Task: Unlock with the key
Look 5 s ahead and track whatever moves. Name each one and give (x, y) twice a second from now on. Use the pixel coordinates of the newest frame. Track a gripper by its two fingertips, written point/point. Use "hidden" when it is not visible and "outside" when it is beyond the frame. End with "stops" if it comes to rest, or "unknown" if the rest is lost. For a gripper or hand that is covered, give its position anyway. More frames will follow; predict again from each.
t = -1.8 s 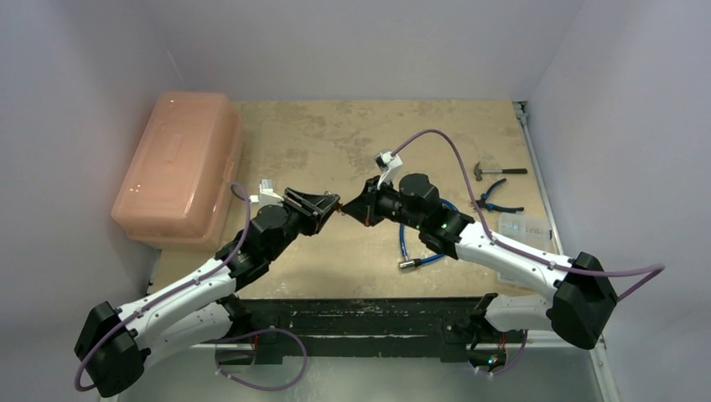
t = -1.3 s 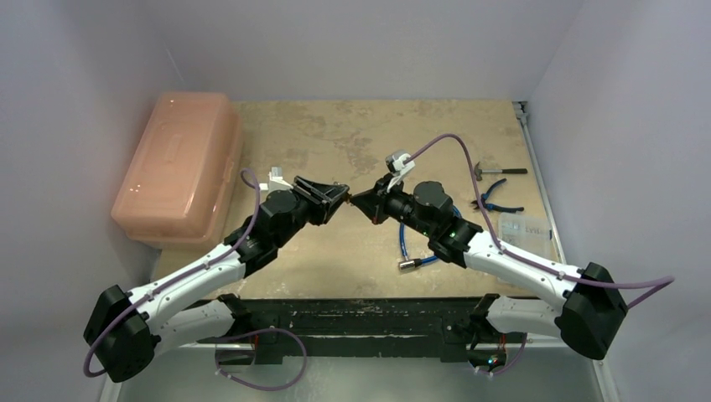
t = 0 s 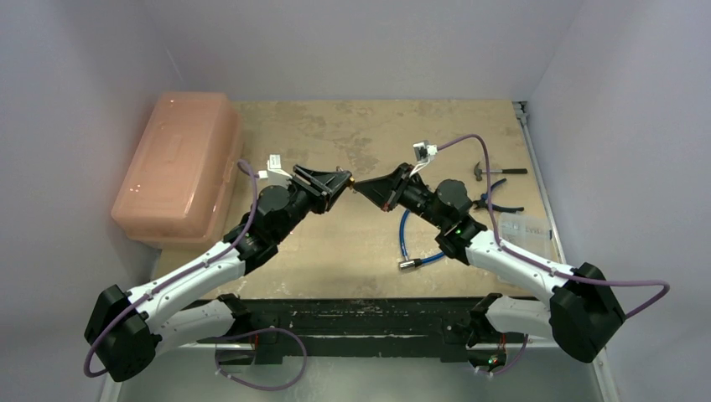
brass padlock: (347, 179) (344, 174) (340, 177) (336, 182) (340, 188) (344, 195) (345, 195) (344, 194) (344, 193) (351, 196) (355, 200)
small padlock key: (354, 187) (352, 183) (349, 187) (345, 192) (349, 198) (354, 205) hidden hidden hidden hidden hidden
robot's left gripper: (348, 184)/(350, 176) (347, 179)/(348, 173) (343, 181)/(345, 175) (338, 186)/(340, 181) (340, 194)/(342, 188) (344, 199)/(346, 193) (346, 199)/(348, 192) (345, 198)/(347, 190) (344, 196)/(345, 189) (340, 204)/(340, 188) (351, 202)/(352, 193)
robot's right gripper: (355, 184)/(355, 184) (354, 181)/(354, 181) (351, 184)/(351, 184) (346, 190)/(346, 190) (349, 197)/(355, 195) (355, 205)/(367, 192) (343, 206)/(361, 191) (344, 198)/(361, 185) (346, 193)/(347, 193) (357, 200)/(358, 199) (358, 206)/(359, 205)

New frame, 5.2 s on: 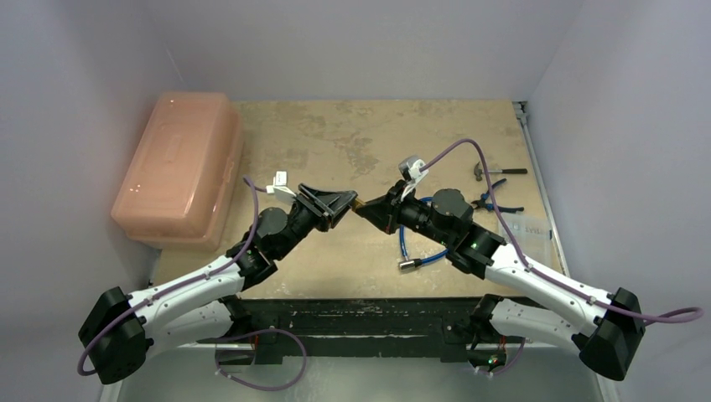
brass padlock: (355, 201) (360, 204) (363, 204) (364, 205) (363, 209) (362, 211) (354, 211) (338, 213) (324, 211) (310, 200) (304, 195)
robot's left gripper: (353, 199)/(354, 194) (356, 204)/(358, 199) (357, 206)/(362, 198) (360, 203)/(364, 197) (361, 202)/(364, 198) (361, 205)/(369, 194) (340, 198)/(356, 189) (256, 199)/(288, 194) (242, 210)/(277, 207) stops
robot's right gripper: (358, 208)/(359, 207) (363, 210)/(364, 209) (367, 209)/(369, 208) (370, 209)/(371, 208) (367, 214)/(368, 212) (366, 215)/(368, 214) (358, 219)/(359, 218) (342, 218)/(344, 217) (329, 218)/(330, 218) (311, 203)/(312, 203) (303, 195)/(306, 197)

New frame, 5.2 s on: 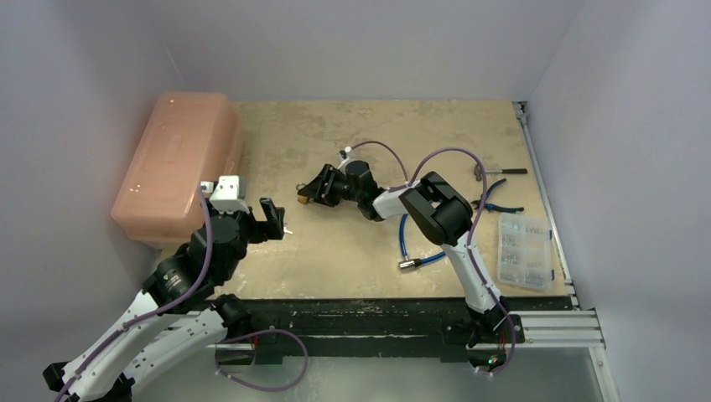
brass padlock: (302, 195) (318, 195) stops
blue cable lock: (430, 232) (430, 232) (430, 232) (430, 232) (430, 232) (430, 232) (424, 230) (386, 215) (360, 204) stops
robot's left gripper: (247, 208)/(282, 208) (248, 207)/(283, 207) (250, 207)/(285, 208) (249, 207)/(285, 208) (250, 207)/(285, 208) (252, 207)/(287, 208) (251, 208)/(287, 209) (252, 208)/(287, 209) (253, 211)/(287, 211) (260, 222)/(290, 213) (263, 217)/(289, 208)
robot's right gripper: (300, 191)/(308, 196) (309, 185)/(324, 193) (325, 177)/(349, 177) (348, 193)/(375, 185) (398, 213)/(426, 226) (410, 240)/(433, 263) (412, 250)/(427, 264) (407, 233)/(407, 234) (385, 215)/(387, 215) (375, 205)/(399, 208) (390, 209)/(416, 213)

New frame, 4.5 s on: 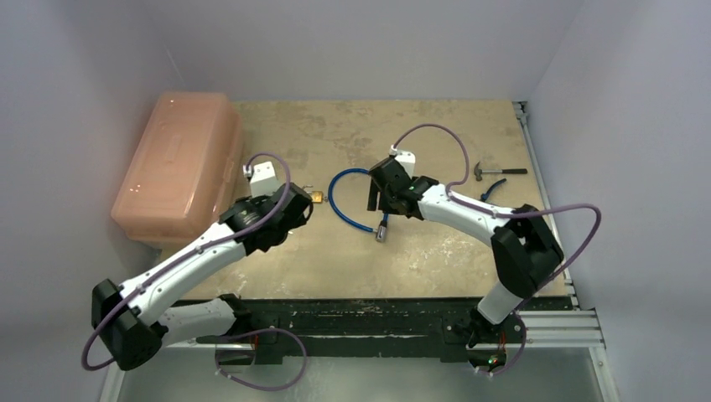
bunch of silver keys: hidden (283, 230) (283, 230) (282, 230) (290, 231) (314, 234) hidden hidden (325, 239) hidden hidden
robot's left gripper: (262, 223)/(291, 213) (261, 217)/(287, 208) (262, 230)/(284, 224) (266, 228)/(283, 224) (272, 228)/(280, 226) (318, 243)/(325, 238) (316, 243)/(334, 239) (293, 228)/(313, 225) (233, 204)/(268, 197) stops
robot's right gripper: (376, 203)/(400, 206) (391, 210)/(417, 214) (392, 216)/(417, 219) (391, 216)/(417, 219) (388, 217)/(413, 220) (388, 218)/(413, 221) (388, 218)/(413, 220) (362, 229)/(384, 225) (317, 244)/(335, 236) stops

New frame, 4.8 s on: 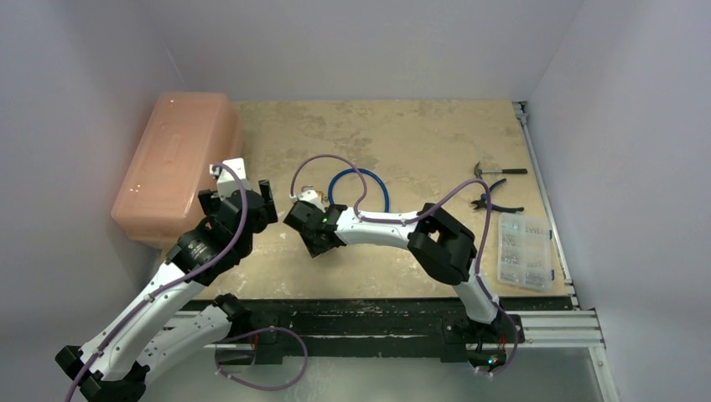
robot's right gripper: (318, 247)/(332, 239) (320, 244)/(328, 240) (324, 240)/(324, 240) (325, 244)/(335, 238) (311, 233)/(325, 224) (314, 231)/(319, 228) (320, 231)/(320, 231) (317, 236)/(330, 227) (321, 242)/(332, 230) (321, 233)/(321, 233) (327, 234)/(327, 234)

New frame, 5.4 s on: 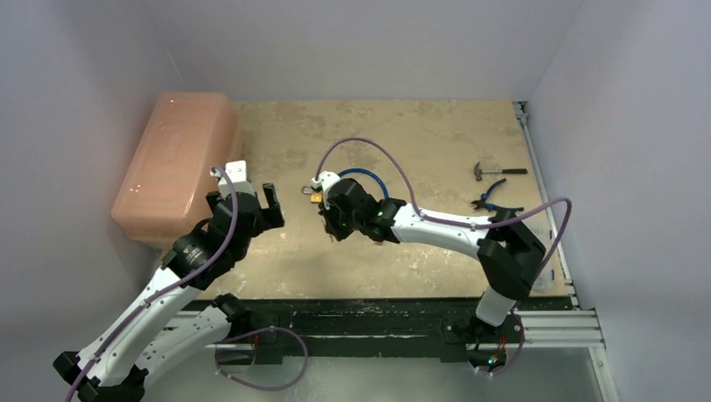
bunch of silver keys: (329, 233) (334, 228) (339, 225) (336, 223) (333, 222) (332, 220) (331, 217) (330, 216) (328, 215) (327, 220) (326, 221)
robot's left gripper: (245, 209)/(277, 204) (278, 208)/(305, 202) (315, 205)/(332, 199) (329, 202)/(338, 198) (335, 200)/(336, 200) (334, 201)/(334, 201) (334, 196)/(334, 196) (334, 194)/(334, 194) stops
robot's right gripper: (329, 227)/(329, 227) (339, 226)/(339, 226) (342, 217)/(342, 217) (339, 217)/(339, 217) (337, 219)/(337, 219) (327, 230)/(342, 214) (325, 226)/(334, 215) (323, 225)/(329, 217) (322, 222)/(328, 214) (321, 219)/(323, 216) (320, 218)/(322, 216)

